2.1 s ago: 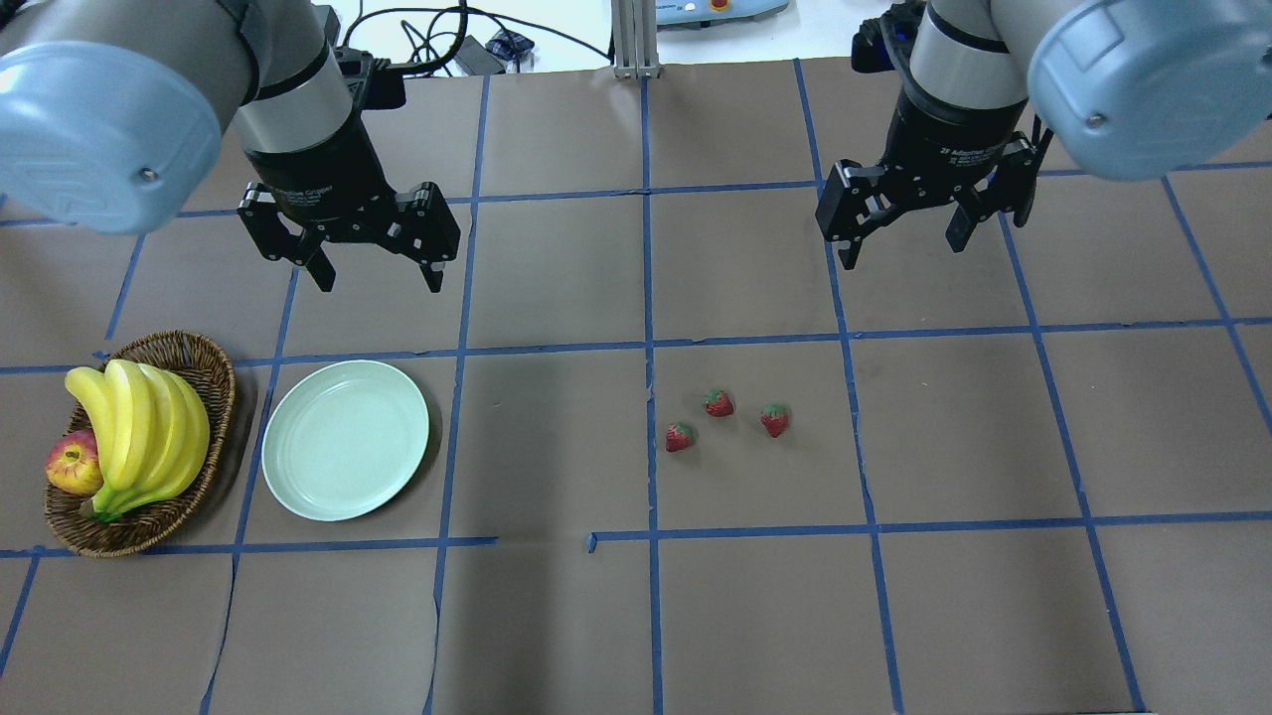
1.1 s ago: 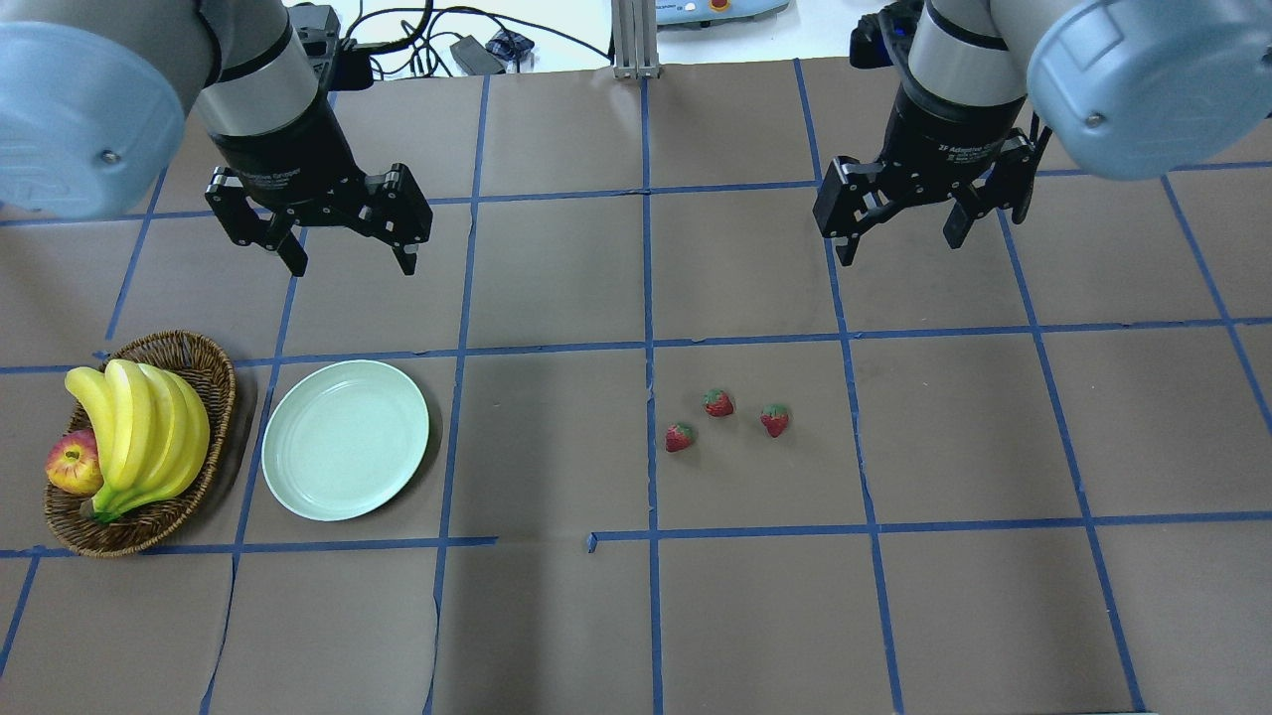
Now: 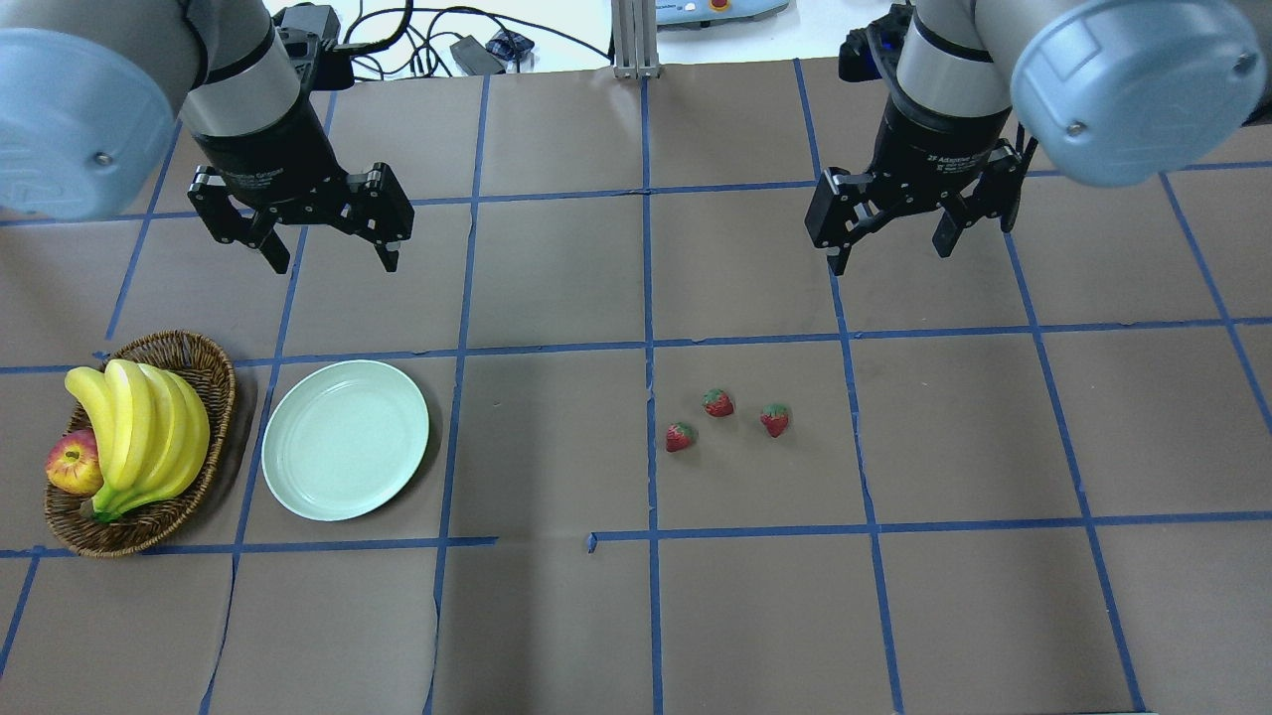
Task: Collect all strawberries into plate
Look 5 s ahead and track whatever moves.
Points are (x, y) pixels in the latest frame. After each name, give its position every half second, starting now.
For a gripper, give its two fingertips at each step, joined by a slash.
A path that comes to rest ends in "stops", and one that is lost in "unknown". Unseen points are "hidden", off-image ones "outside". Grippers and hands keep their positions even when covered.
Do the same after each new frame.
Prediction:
red strawberry: (775, 419) (775, 419) (775, 419) (775, 419) (775, 419) (775, 419) (775, 419) (780, 403) (750, 320) (692, 347) (635, 374)
robot's left gripper: (290, 268)/(390, 265) (292, 269)/(391, 266) (296, 265)/(394, 262) (302, 275)/(398, 272) (305, 281)/(400, 279) (300, 281)/(395, 280) (299, 282)/(395, 281) (272, 277)/(368, 276) (255, 276)/(350, 273) stops
robot's right gripper: (839, 266)/(935, 250) (814, 287)/(905, 271) (777, 321)/(856, 309) (766, 376)/(834, 366) (758, 415)/(821, 406) (755, 428)/(818, 420) (759, 426)/(810, 419) (774, 411)/(799, 407) (745, 331)/(772, 326) (628, 350)/(654, 344) (584, 385)/(608, 380)

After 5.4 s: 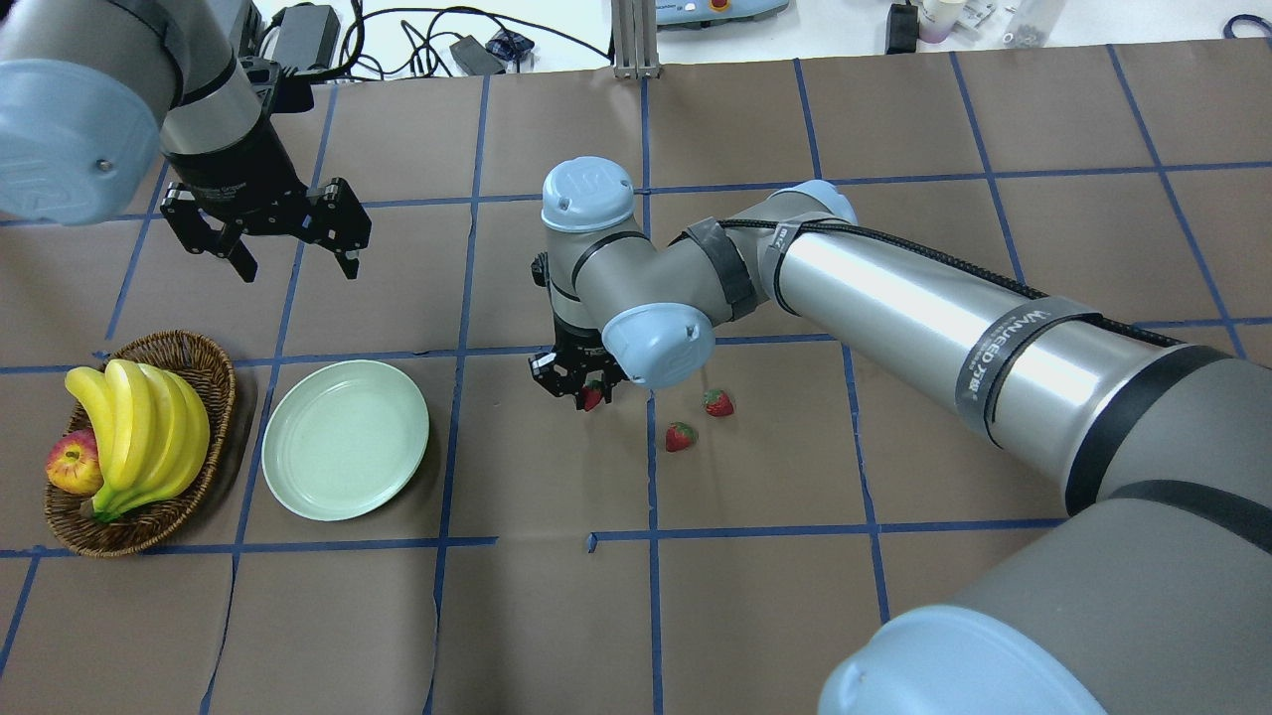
robot's left gripper: (258, 277)/(351, 274) (257, 281)/(350, 277) (248, 286)/(340, 281) (256, 302)/(347, 297) (257, 306)/(347, 301) (261, 307)/(351, 303) (268, 317)/(357, 312) stops
robot's right gripper: (580, 404)/(605, 399) (558, 389)/(625, 371) (634, 330)/(709, 311) (673, 327)/(749, 313) (678, 362)/(752, 356) (683, 377)/(756, 377) (683, 381)/(754, 391) (691, 377)/(758, 398) (695, 386)/(759, 409) (702, 402)/(751, 422) (709, 397)/(733, 407)

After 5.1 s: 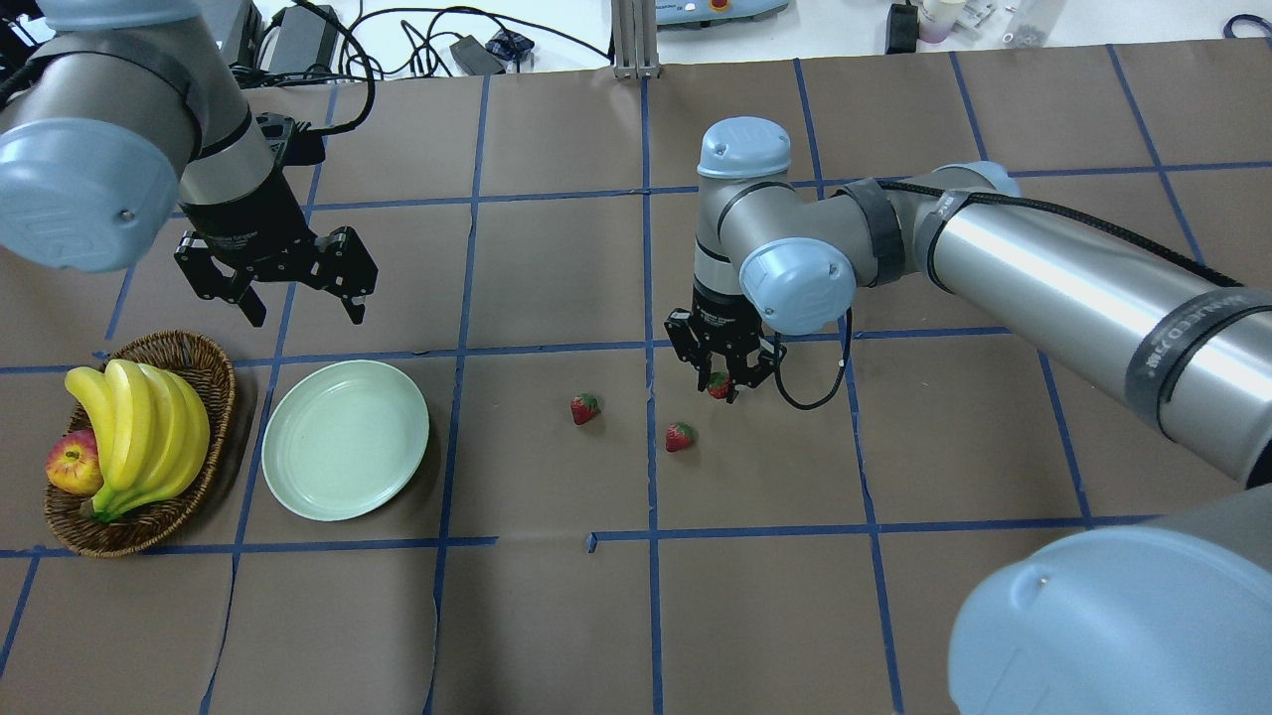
red strawberry: (719, 385) (696, 330) (628, 331) (620, 375) (620, 422) (612, 439) (608, 448) stops
robot's right gripper: (708, 386)/(732, 396) (687, 327)/(713, 336) (608, 340)/(636, 345) (604, 389)/(631, 389) (612, 429)/(639, 427) (595, 450)/(623, 447) (595, 455)/(622, 452) (582, 454)/(635, 447) (573, 419)/(648, 409) (633, 401)/(702, 372) (652, 434)/(716, 402)

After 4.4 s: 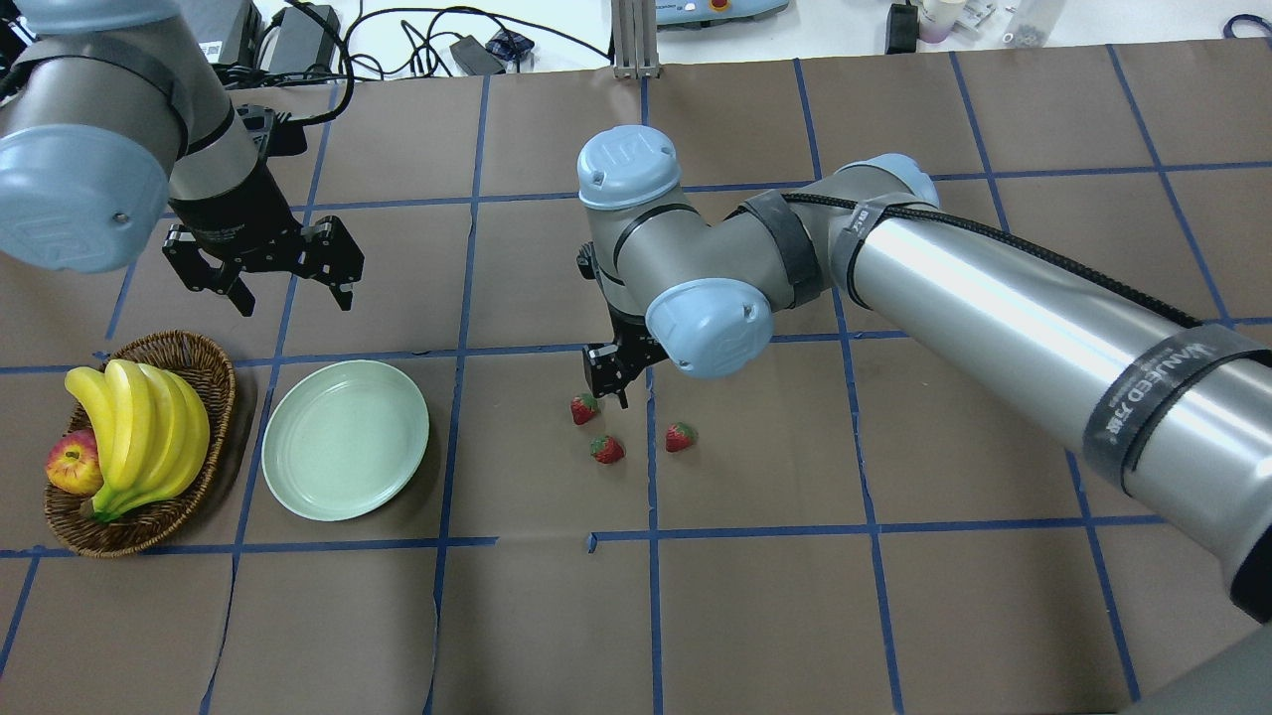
red strawberry: (678, 437) (678, 437) (678, 437) (681, 434) (674, 401) (620, 369) (568, 378) (542, 401) (517, 423) stops
robot's right gripper: (625, 400)/(696, 374) (651, 430)/(715, 398) (659, 450)/(719, 420) (670, 448)/(708, 430) (672, 428)/(695, 417) (614, 360)/(639, 350) (548, 402)/(573, 391) (514, 426)/(538, 415) (511, 434)/(535, 424) (502, 435)/(542, 416) (495, 415)/(564, 382)

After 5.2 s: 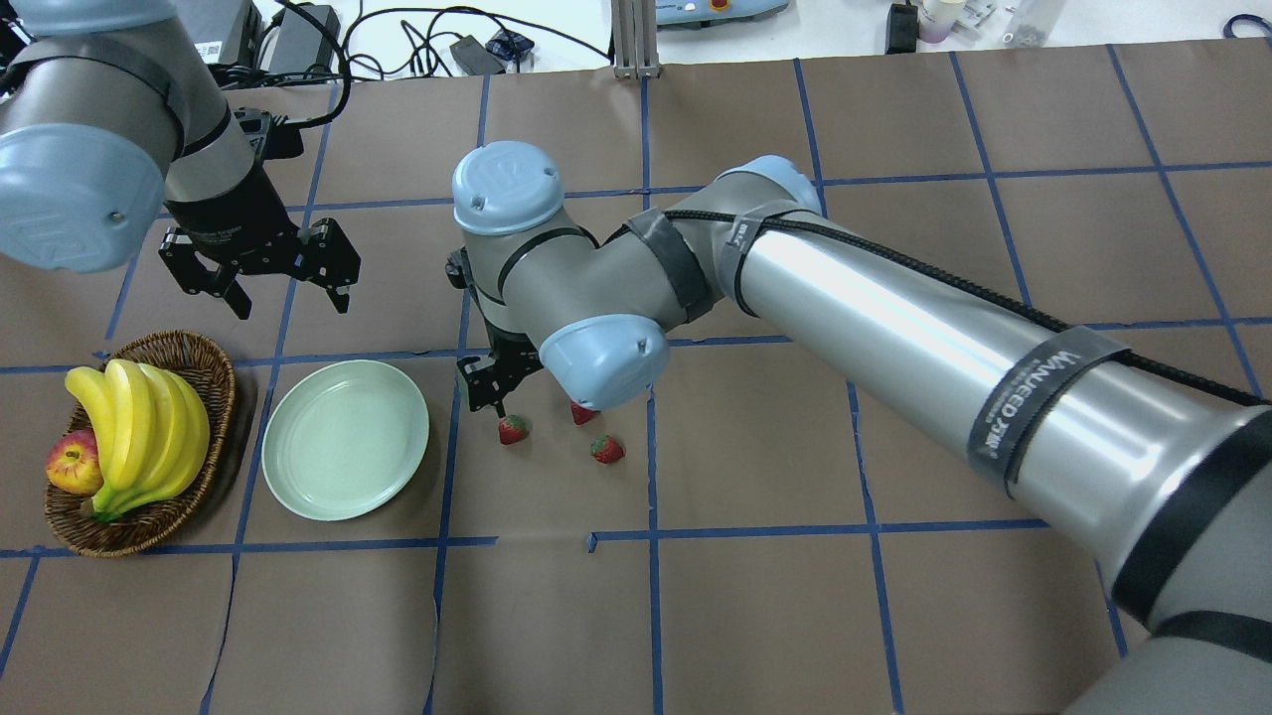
red strawberry: (513, 429) (513, 429) (513, 429) (513, 429) (513, 429) (513, 429) (513, 429) (513, 429) (513, 429) (499, 411) (481, 385)
robot's left gripper: (252, 313)/(342, 307) (251, 308)/(341, 302) (258, 304)/(349, 295) (305, 299)/(395, 293) (371, 321)/(459, 313) (433, 365)/(514, 358) (468, 388)/(541, 386) (486, 412)/(550, 415) (490, 428)/(543, 432) (498, 432)/(534, 435) (483, 400)/(506, 403)
robot's right gripper: (520, 397)/(593, 365) (613, 352)/(694, 321) (710, 295)/(802, 275) (773, 261)/(871, 248) (822, 245)/(921, 234) (828, 245)/(927, 235) (826, 251)/(924, 241) stops

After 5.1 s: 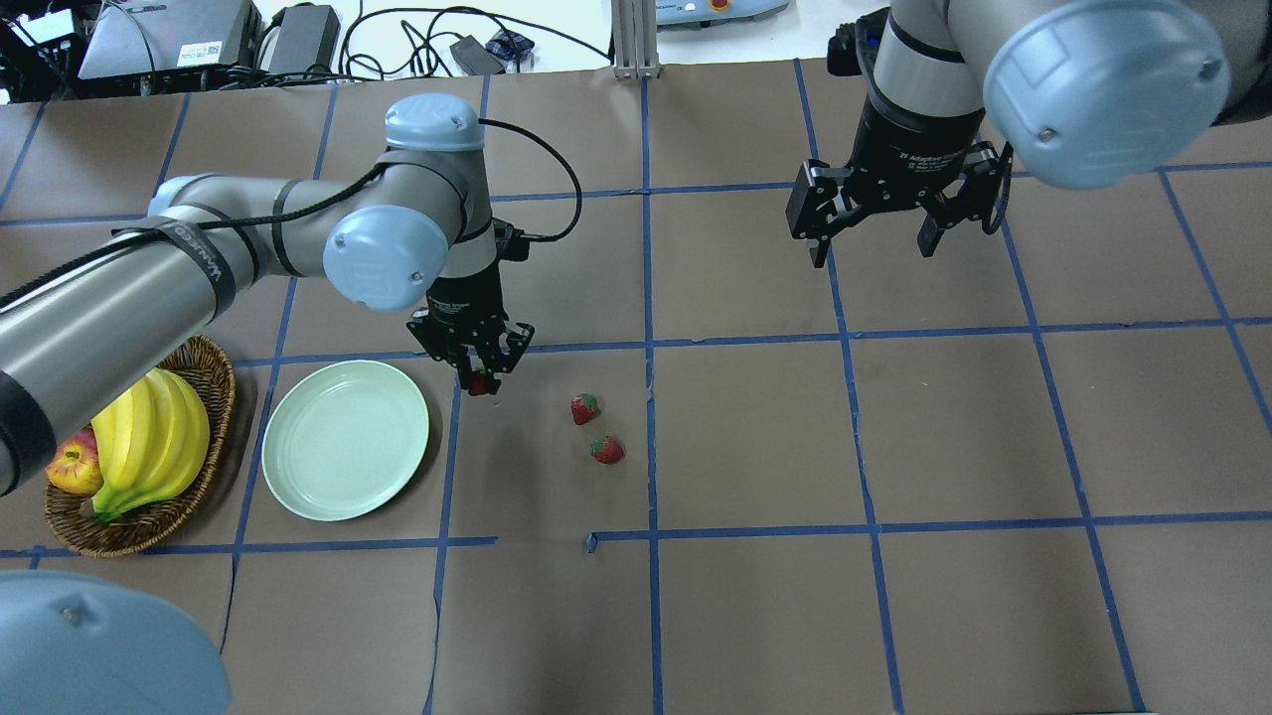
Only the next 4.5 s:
red strawberry: (477, 379) (349, 375) (282, 394) (293, 408) (307, 421) stops
robot's left gripper: (469, 386)/(492, 390) (336, 361)/(360, 368) (266, 399)/(289, 406) (283, 413)/(308, 419) (279, 389)/(330, 401) (333, 340)/(409, 348) (446, 351)/(522, 343) (513, 372)/(584, 355) (538, 390)/(606, 373) (552, 400)/(619, 381)

